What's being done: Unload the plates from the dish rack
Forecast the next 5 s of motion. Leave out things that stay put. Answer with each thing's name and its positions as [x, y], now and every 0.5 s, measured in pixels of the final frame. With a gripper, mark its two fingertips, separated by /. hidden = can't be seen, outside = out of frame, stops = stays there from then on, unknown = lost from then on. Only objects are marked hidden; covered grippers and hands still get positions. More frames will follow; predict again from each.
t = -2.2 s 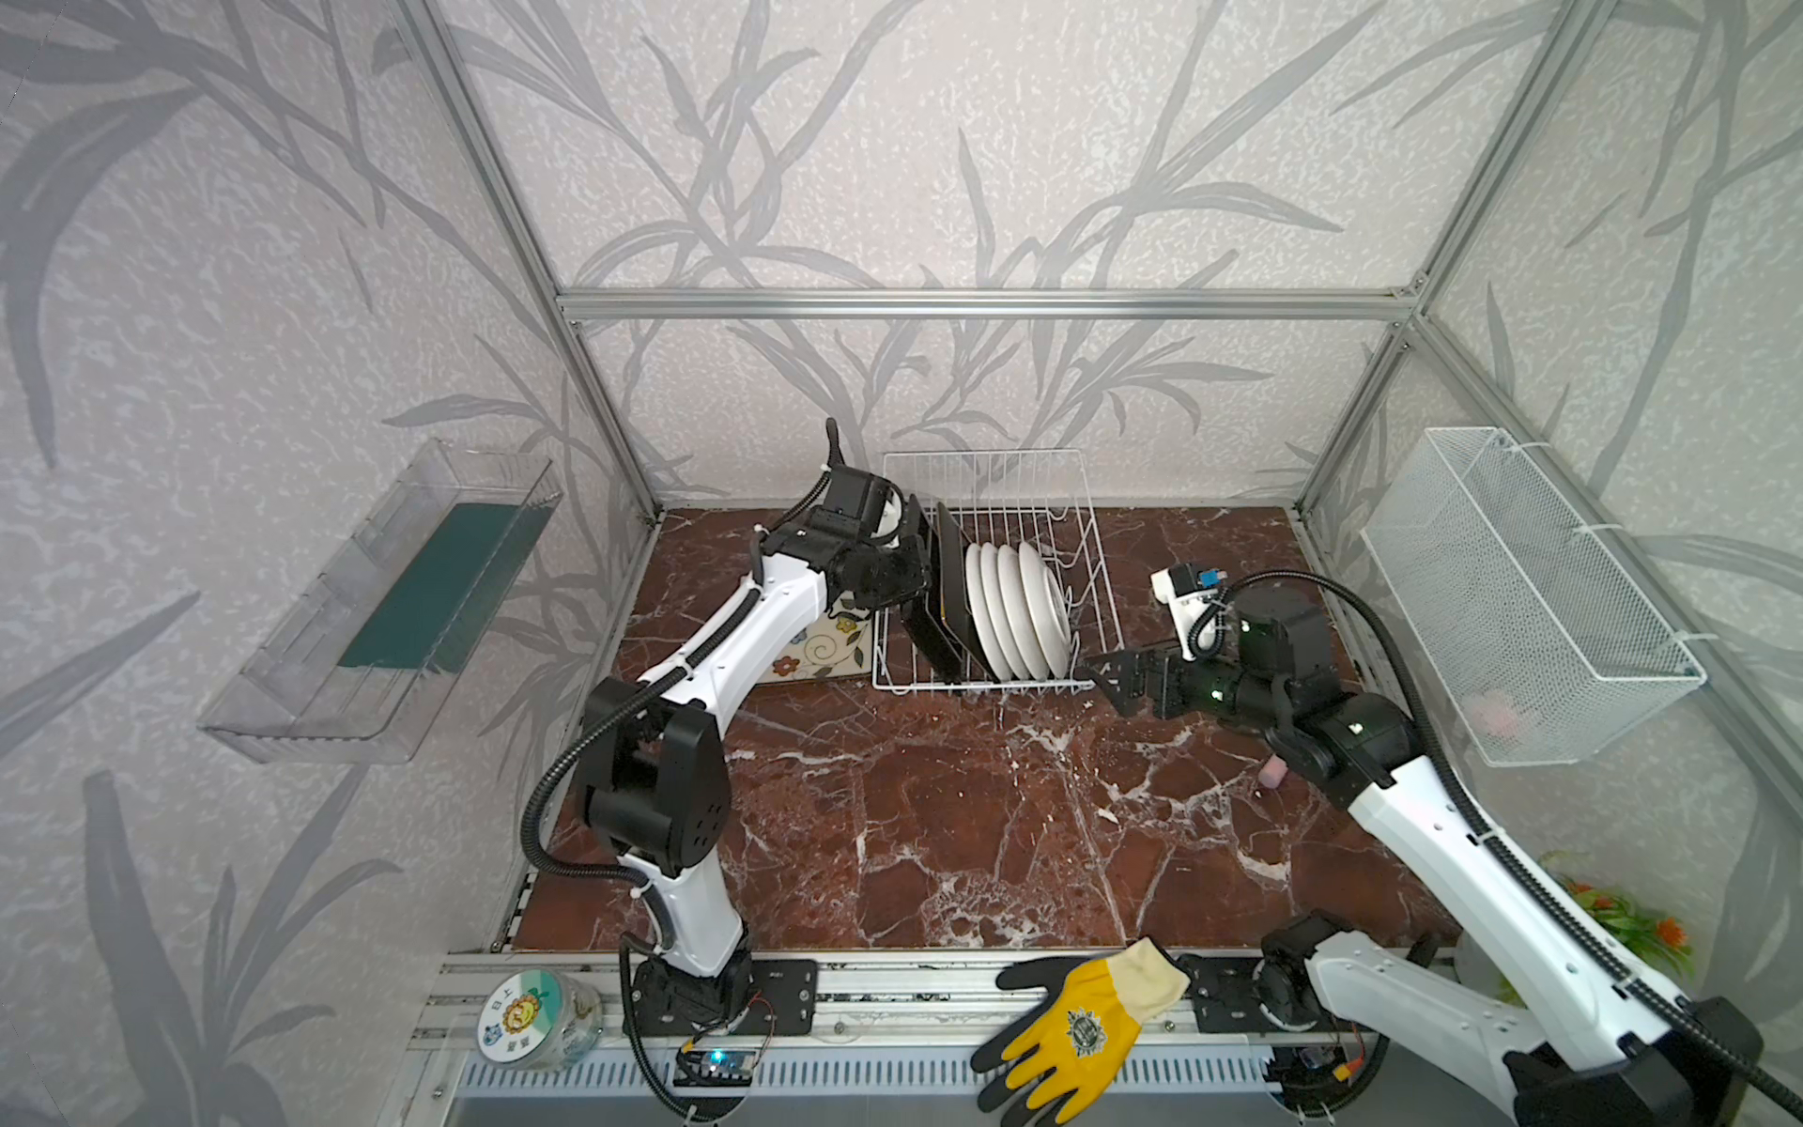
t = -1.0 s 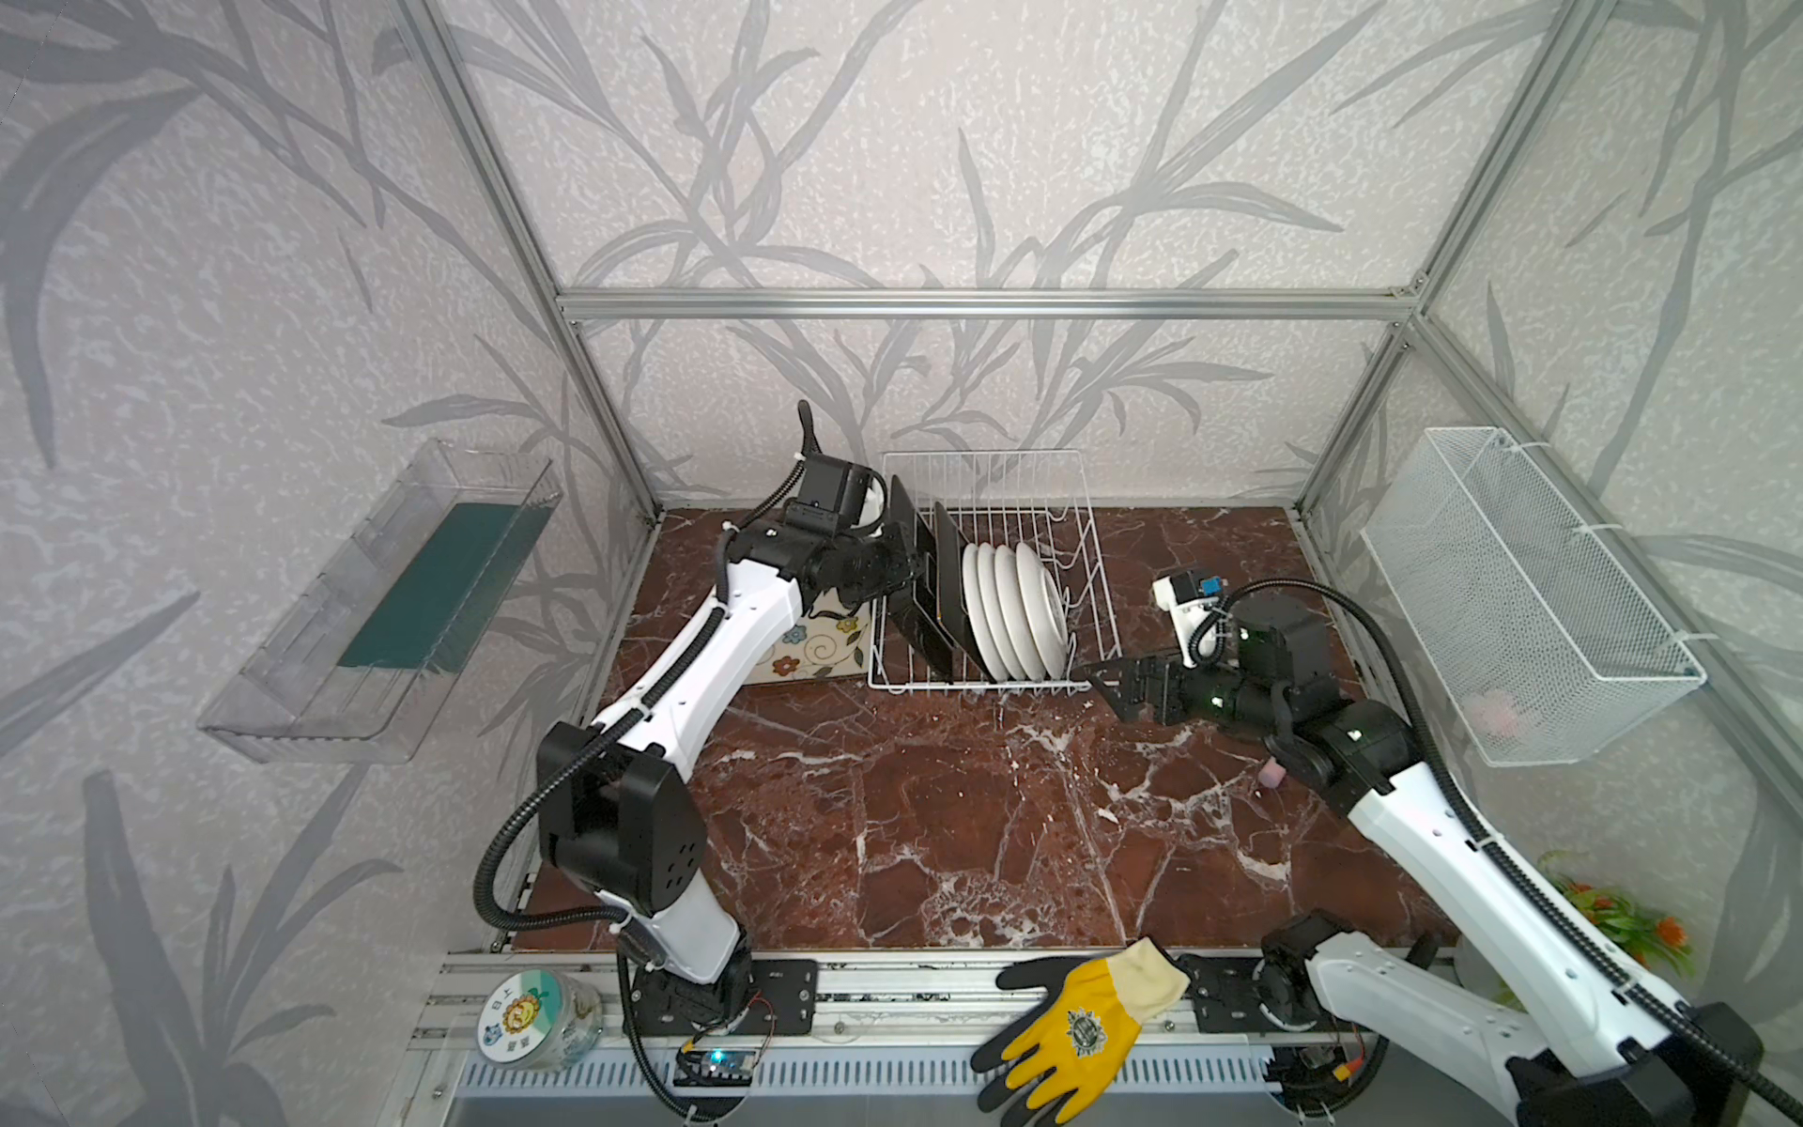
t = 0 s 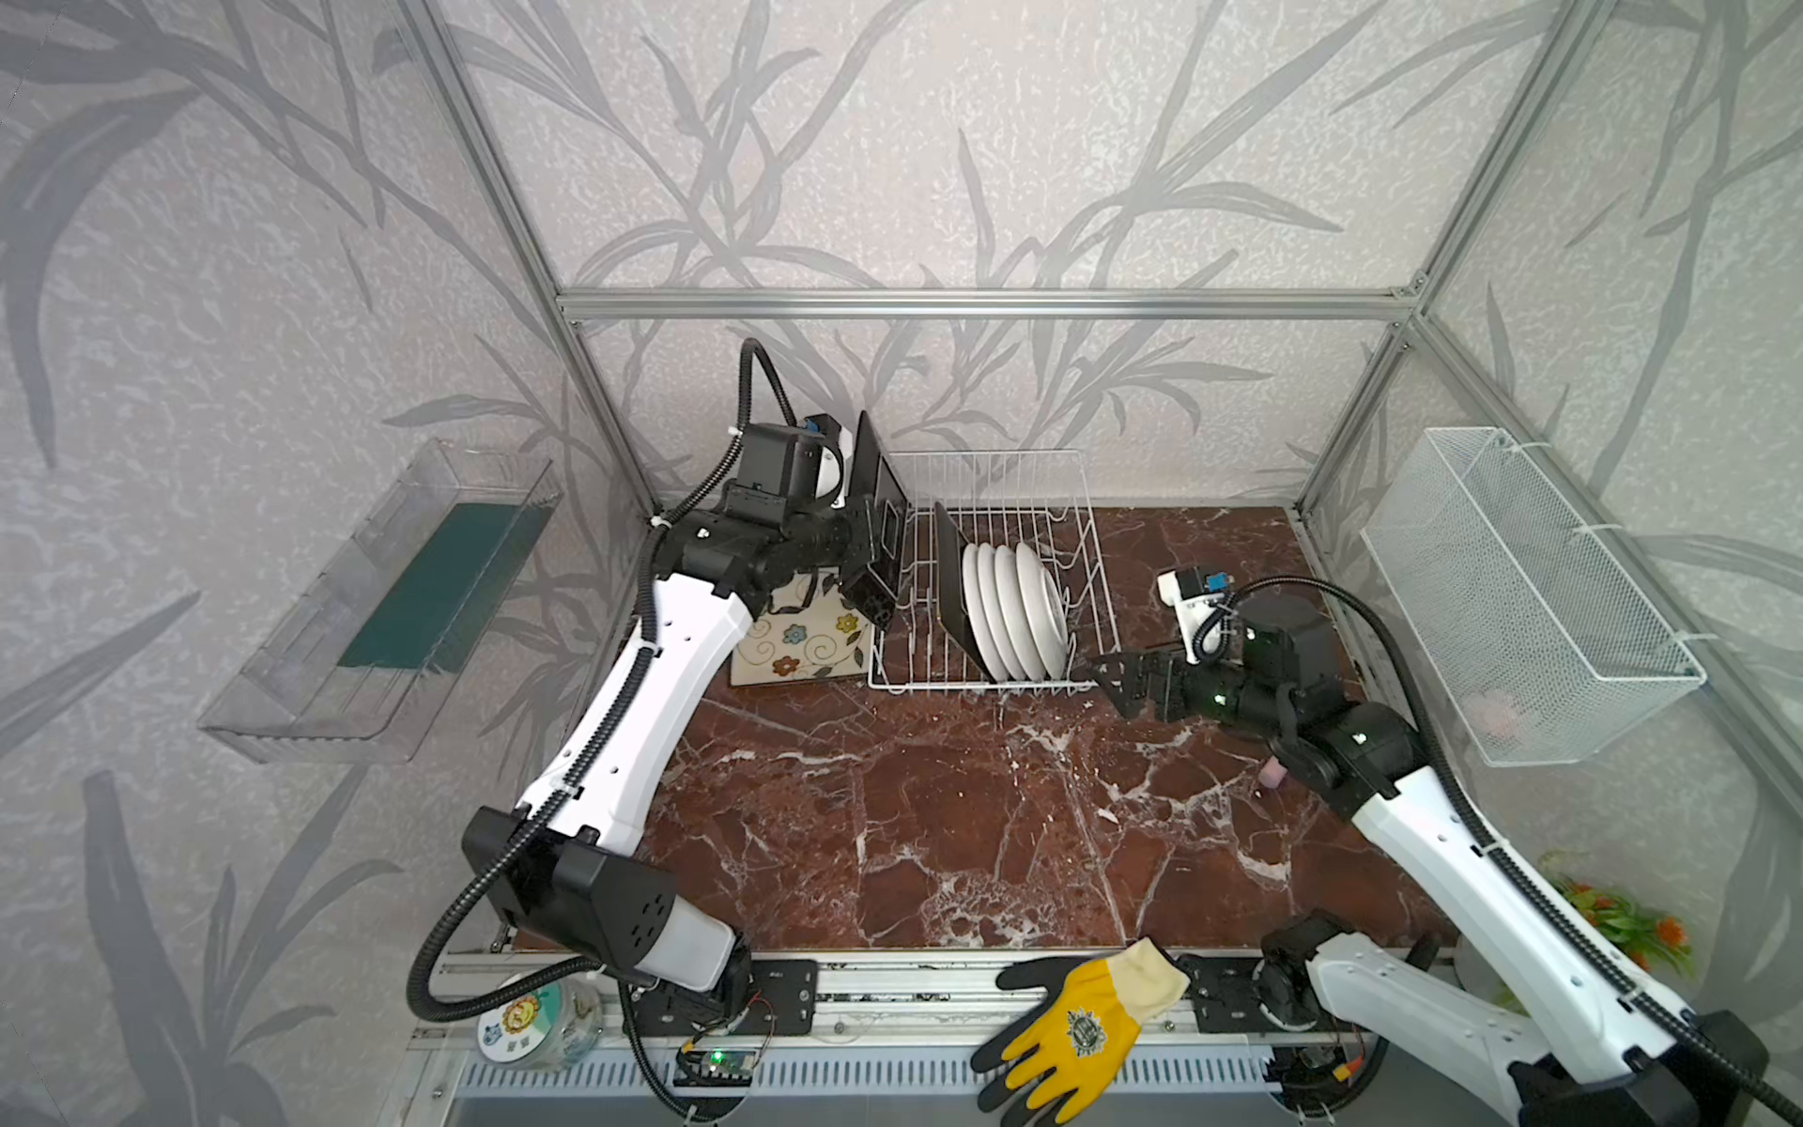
square floral plate: [879, 521] [870, 482] [920, 504] [939, 519] [950, 532] [961, 545] [969, 558] [966, 556] [964, 555] [977, 555] [995, 546]
robot's left gripper: [871, 524]/[879, 523] [856, 501]/[865, 504] [895, 537]/[901, 544] [920, 562]/[924, 570] [933, 571]/[936, 579] [941, 579]/[943, 588] [948, 592]/[949, 600] [948, 590]/[949, 598] [946, 586]/[948, 599] [940, 555]/[957, 611] [912, 540]/[947, 612]
robot's right gripper: [1087, 664]/[1143, 653] [1078, 619]/[1134, 614] [1062, 561]/[1110, 578] [1055, 517]/[1093, 550] [1045, 509]/[1076, 547] [1028, 502]/[1055, 536] [1000, 536]/[1023, 561] [1007, 548]/[1016, 558] [1008, 547]/[1014, 555] [1019, 545]/[1023, 552] [1040, 536]/[1044, 543]

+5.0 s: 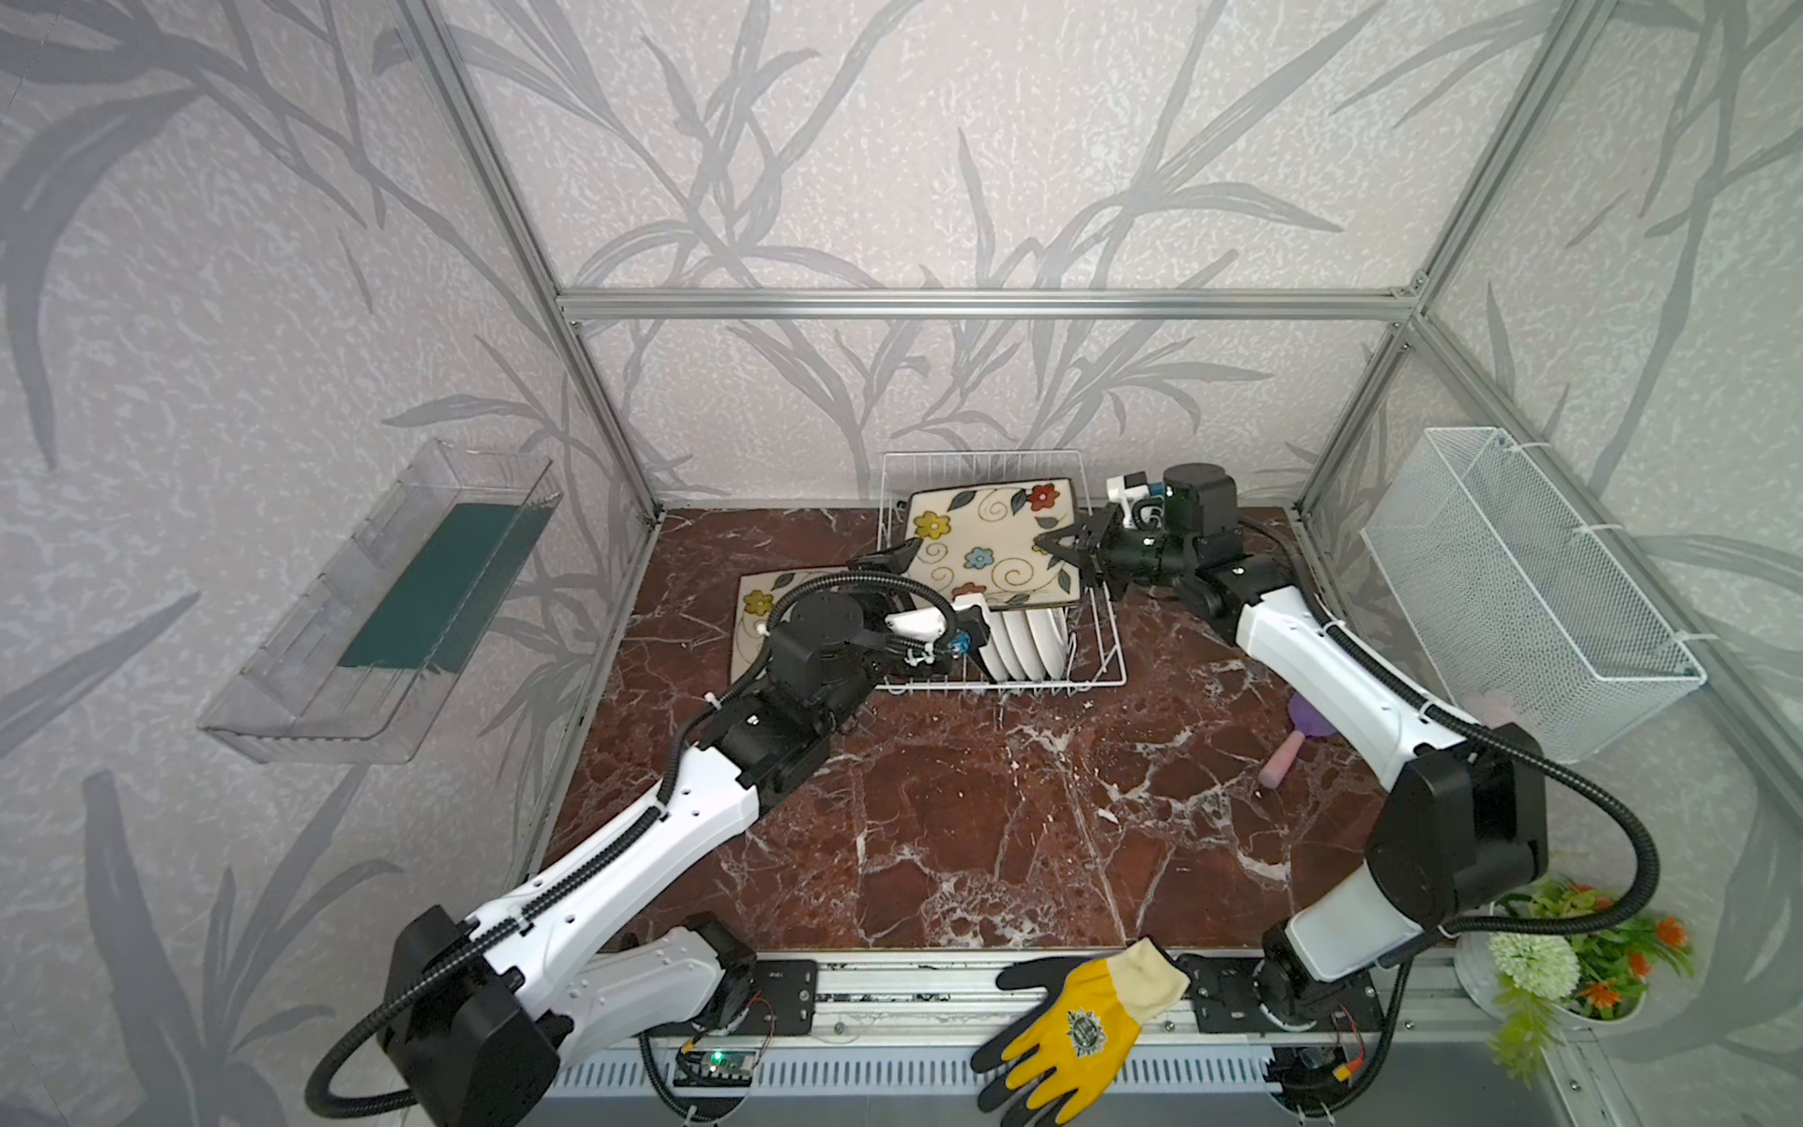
square floral plate: [995, 547] [1009, 540] [1016, 533] [1012, 530] [1006, 532] [1000, 535] [1001, 535] [1002, 535] [999, 535] [983, 528] [905, 481]
robot's left gripper: [915, 541]/[949, 613] [798, 500]/[876, 552] [823, 503]/[887, 513] [880, 548]/[927, 542] [929, 545]/[960, 537] [954, 557]/[968, 553] [957, 556]/[963, 553] [960, 553]/[964, 551] [961, 549]/[964, 547] [941, 545]/[945, 541] [871, 496]/[876, 493]
robot's right gripper: [1039, 537]/[1042, 545] [1064, 530]/[1067, 537] [1067, 527]/[1069, 534] [1065, 520]/[1066, 526] [1055, 524]/[1056, 529] [1047, 526]/[1048, 531] [1048, 528]/[1049, 532] [1047, 531]/[1051, 538] [1045, 527]/[1053, 541] [1049, 522]/[1070, 546] [1068, 527]/[1098, 538]

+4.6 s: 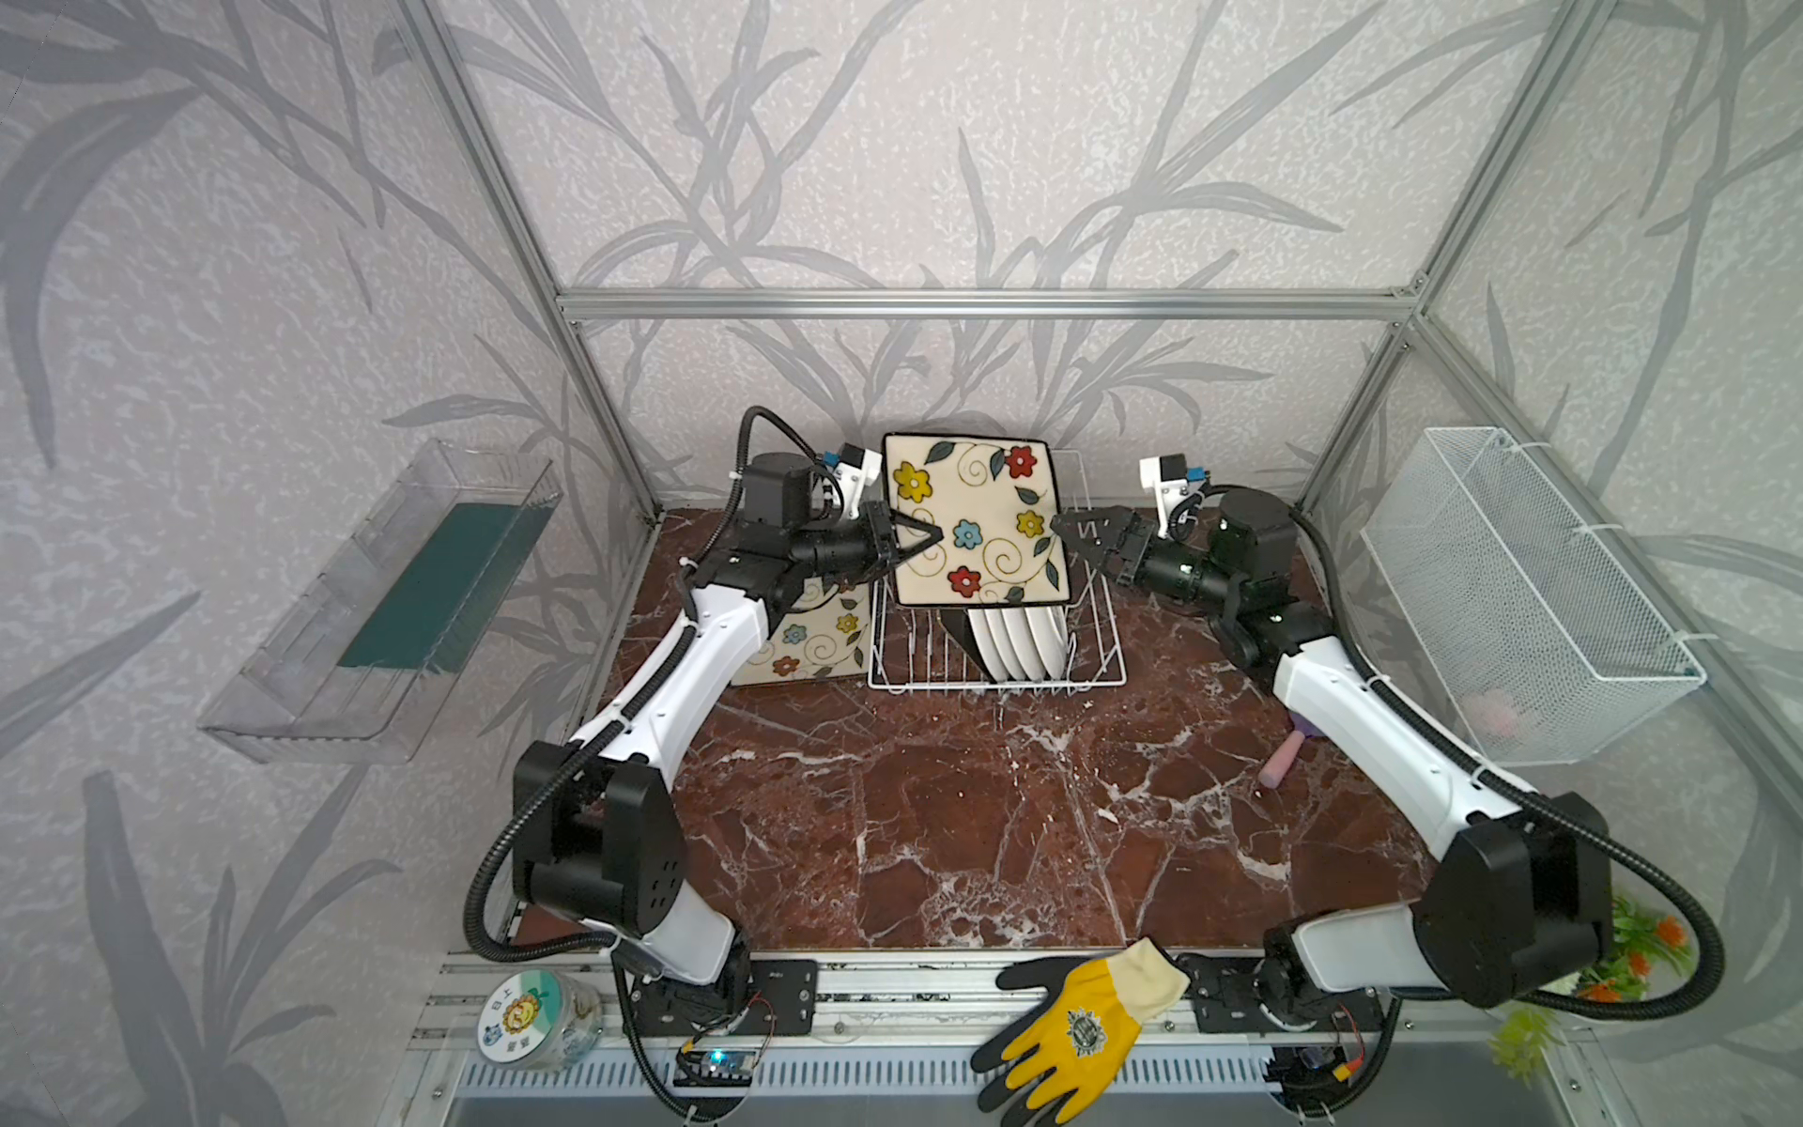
square floral plate: [975, 521] [887, 471] [783, 493] [761, 558] [775, 572] [782, 578] [788, 583] [797, 589] [797, 597] [798, 605] [799, 613]
robot's left gripper: [934, 535]/[938, 532] [850, 488]/[856, 485] [751, 508]/[759, 506] [730, 570]/[739, 568] [738, 576]/[746, 573] [754, 585]/[760, 583] [752, 589]/[758, 586] [766, 589]/[771, 586] [765, 598]/[770, 594] [766, 603]/[771, 599] [757, 618]/[768, 611]
robot's right gripper: [1052, 522]/[1075, 544] [1069, 536]/[1103, 544] [1058, 598]/[1097, 587] [1016, 660]/[1060, 627] stops

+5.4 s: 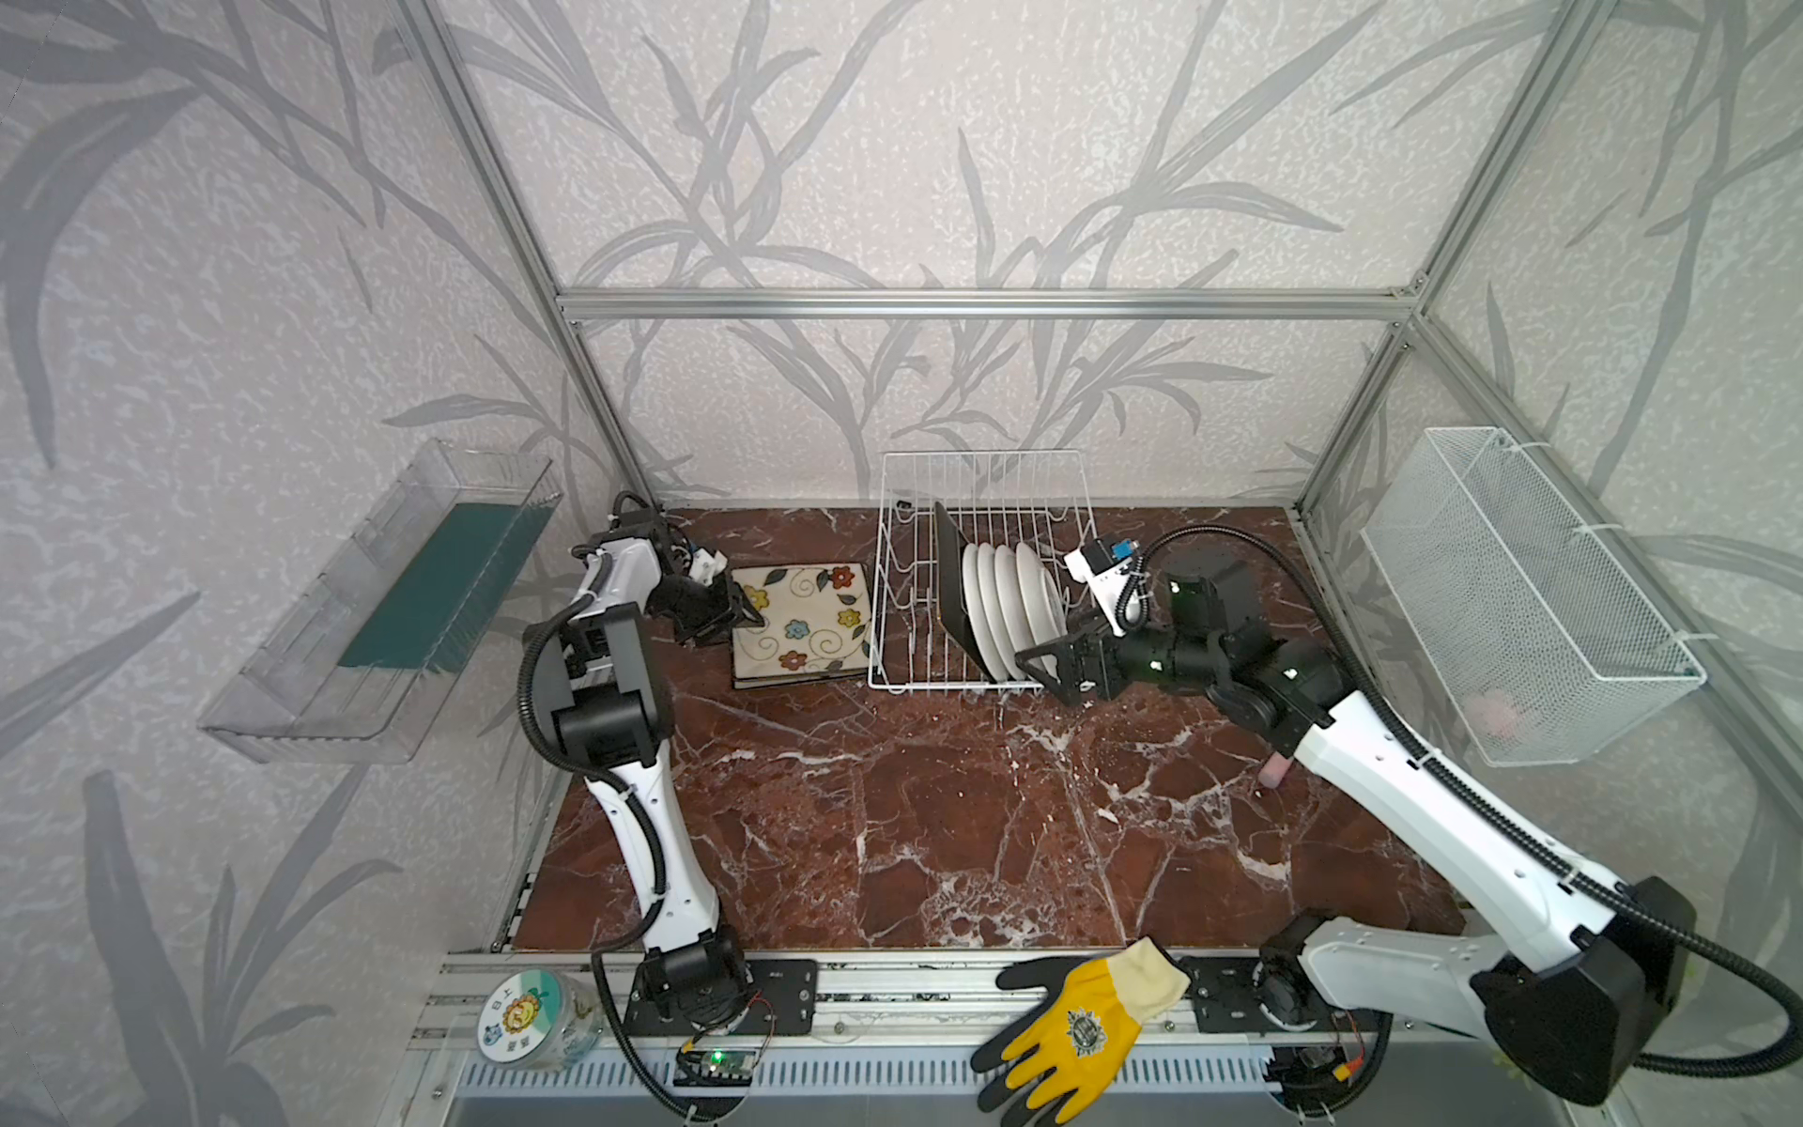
robot's left gripper: [745, 634]/[765, 621] [738, 635]/[759, 622] [729, 618]/[760, 597] [748, 560]/[790, 539] [828, 536]/[885, 532] [869, 555]/[927, 547] [908, 581]/[947, 576] [928, 576]/[951, 572] [943, 575]/[954, 573] stops

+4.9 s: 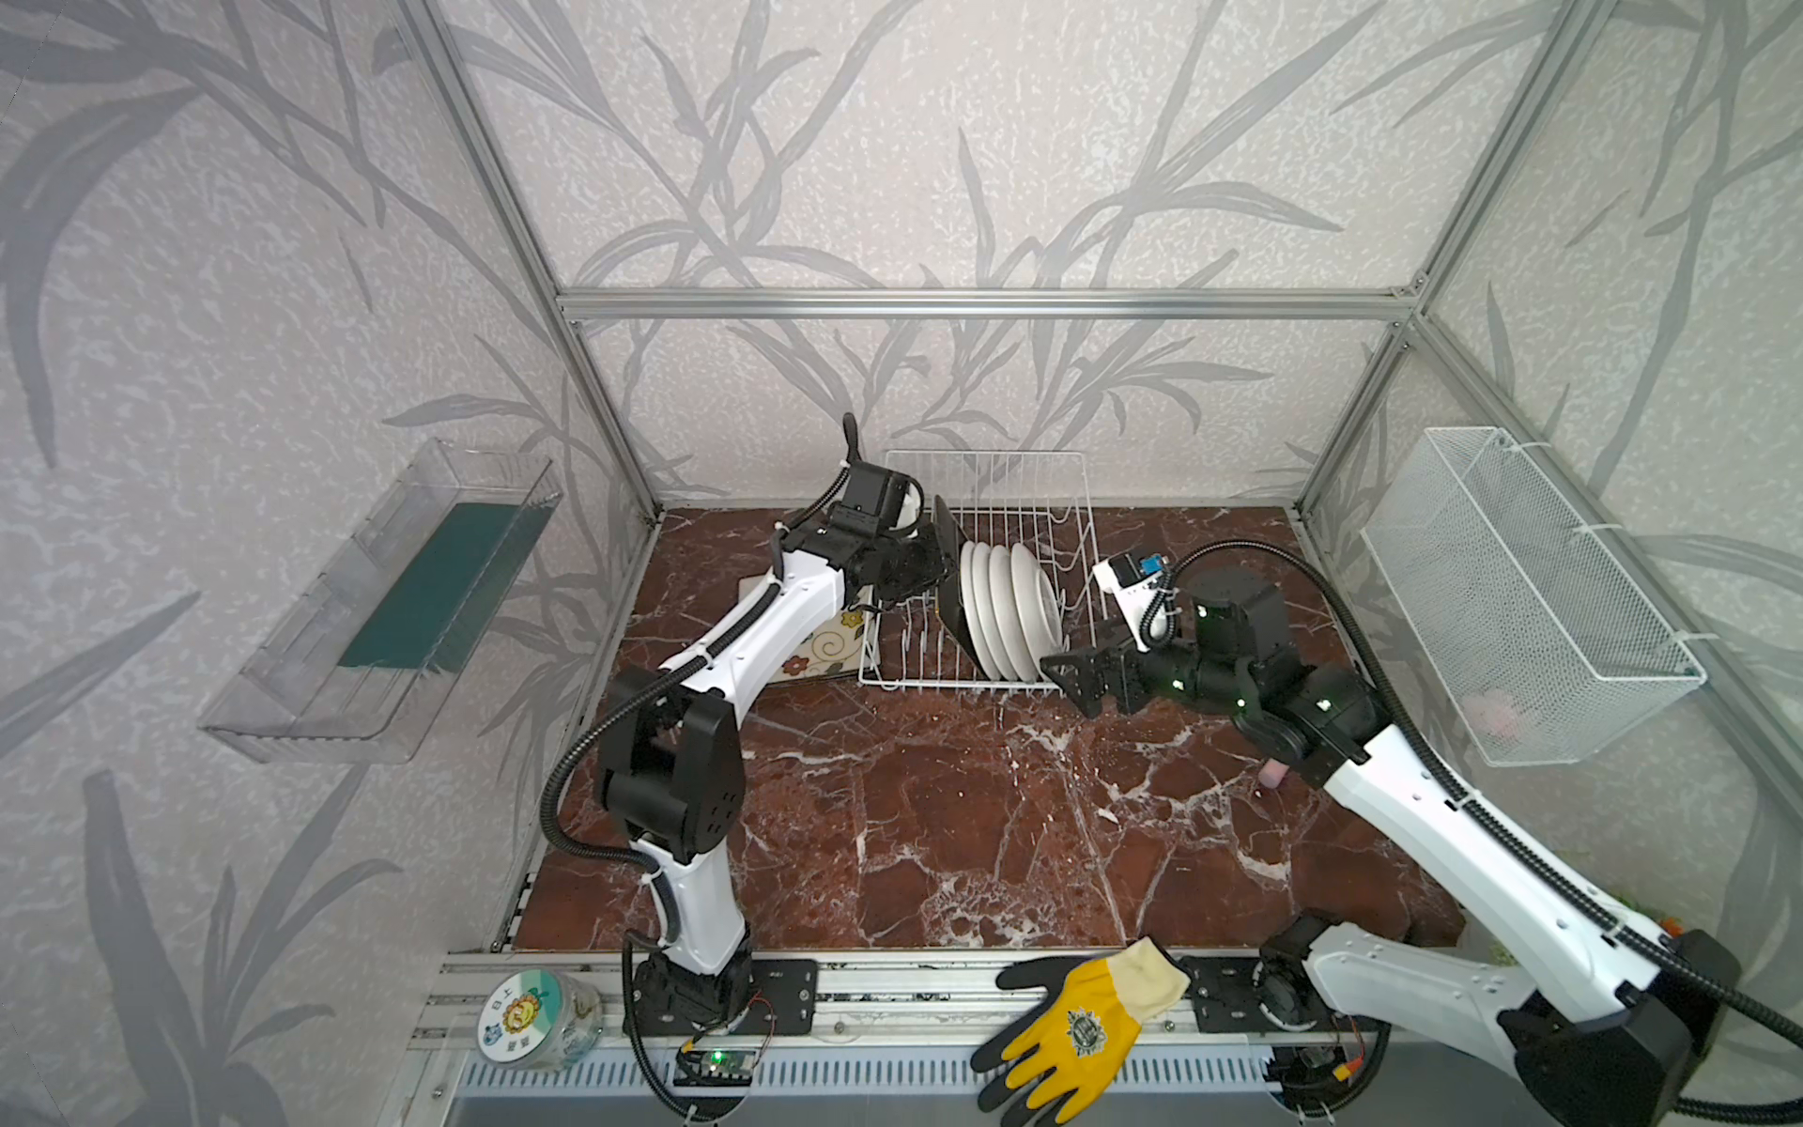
square black plate: [955, 586] [957, 586] [964, 589] [966, 588] [965, 583] [959, 572] [947, 552] [933, 523] [921, 507] [937, 524] [958, 549]
robot's left gripper: [952, 569]/[955, 568] [955, 569]/[958, 568] [966, 573]/[969, 571] [964, 580]/[967, 578] [958, 563]/[961, 561] [954, 556]/[957, 555] [938, 537]/[941, 535] [925, 508]/[929, 508] [912, 507]/[916, 508] [923, 543]/[926, 546] [946, 572]/[948, 577]
robot's right gripper: [1042, 665]/[1097, 630] [1042, 665]/[1097, 630] [1043, 664]/[1098, 629] [1043, 664]/[1098, 629] [1043, 664]/[1098, 629] [1043, 660]/[1098, 625] [1049, 653]/[1106, 620] [1052, 648]/[1111, 620] [1068, 616]/[1129, 611] [1078, 582]/[1126, 601] [1083, 524]/[1118, 556]

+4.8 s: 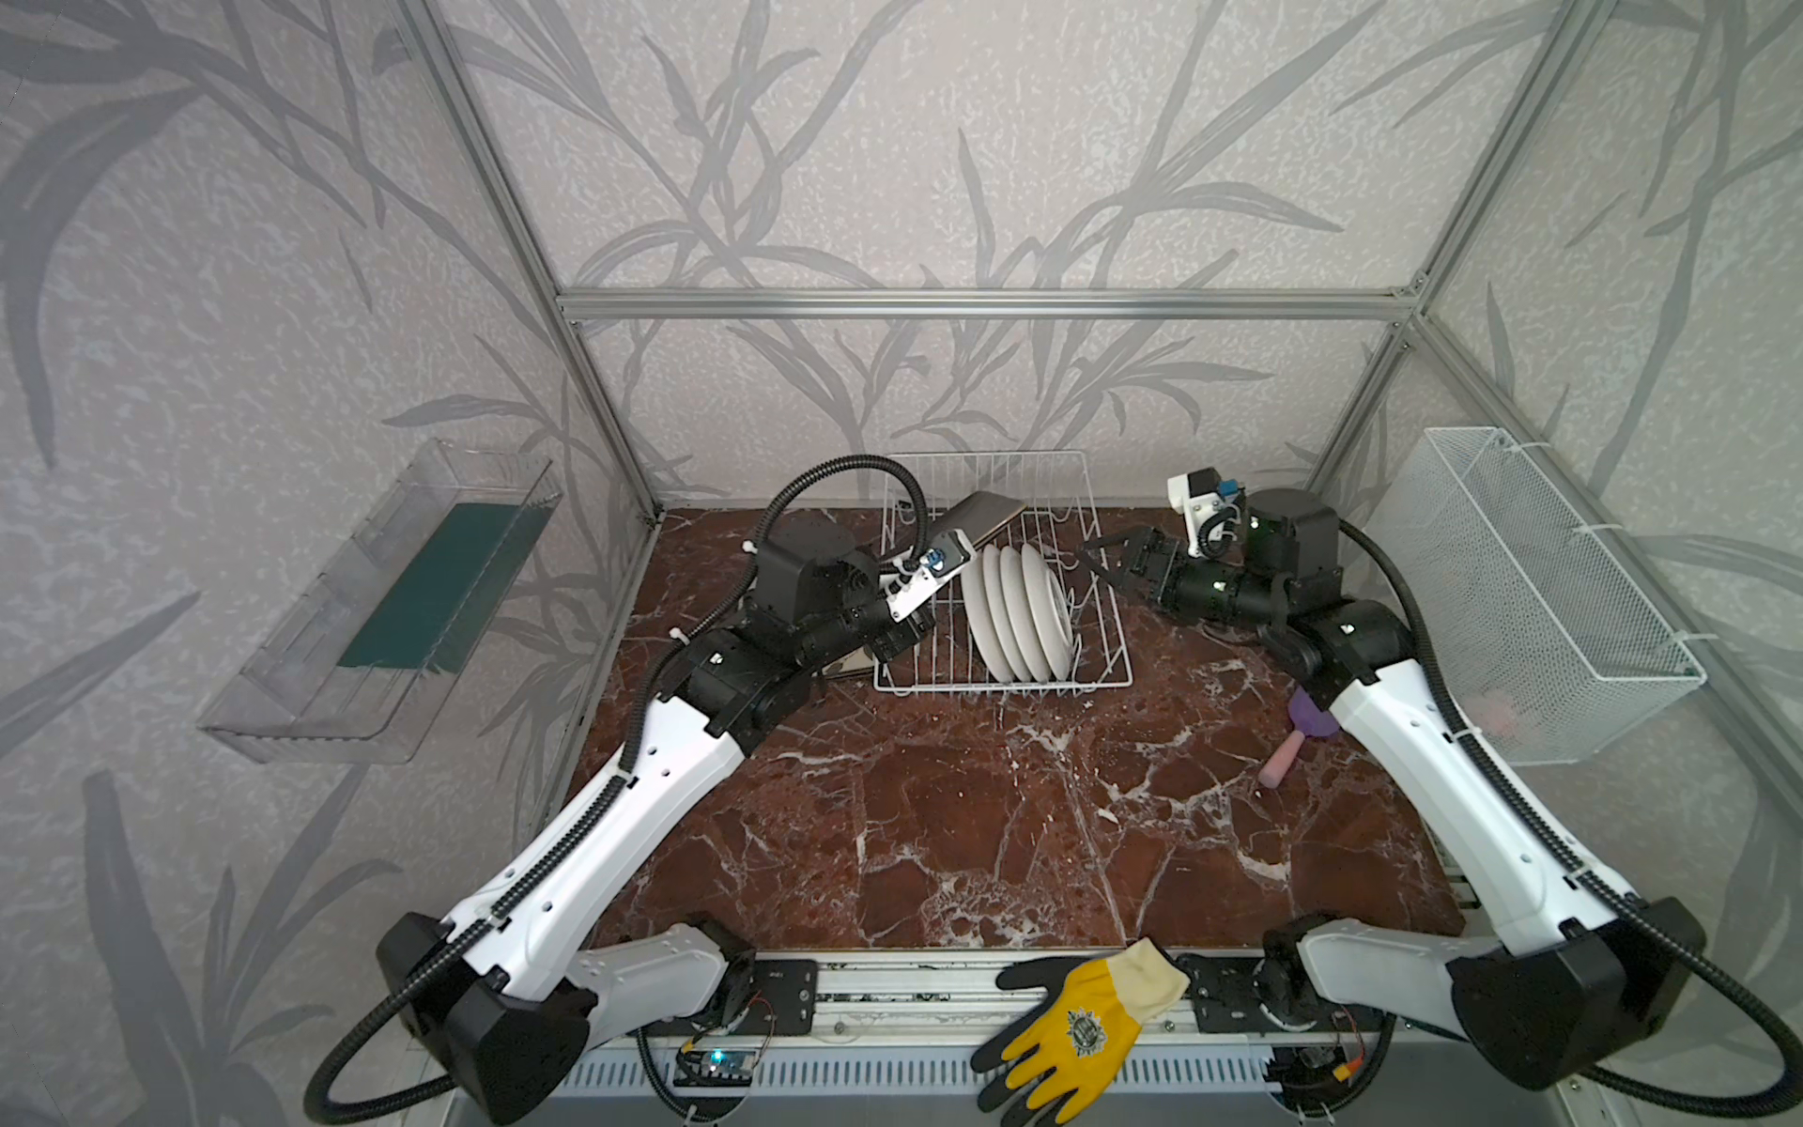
square black plate: [952, 541] [966, 560] [984, 577] [995, 569] [992, 575] [1001, 569] [1010, 563] stops
robot's left gripper: [937, 569]/[939, 573] [960, 592]/[961, 597] [979, 626]/[980, 630] [989, 624]/[989, 629] [987, 631]/[988, 635] [984, 609]/[987, 642] [922, 543]/[963, 609] [837, 516]/[908, 561] [880, 545]/[933, 548] [918, 561]/[955, 547] [941, 581]/[967, 560]
robot's right gripper: [1078, 549]/[1118, 576] [1072, 515]/[1101, 555] [1062, 521]/[1086, 560] [1033, 560]/[1052, 585] [1036, 570]/[1041, 577] [1034, 568]/[1037, 575] [1055, 550]/[1058, 557] stops

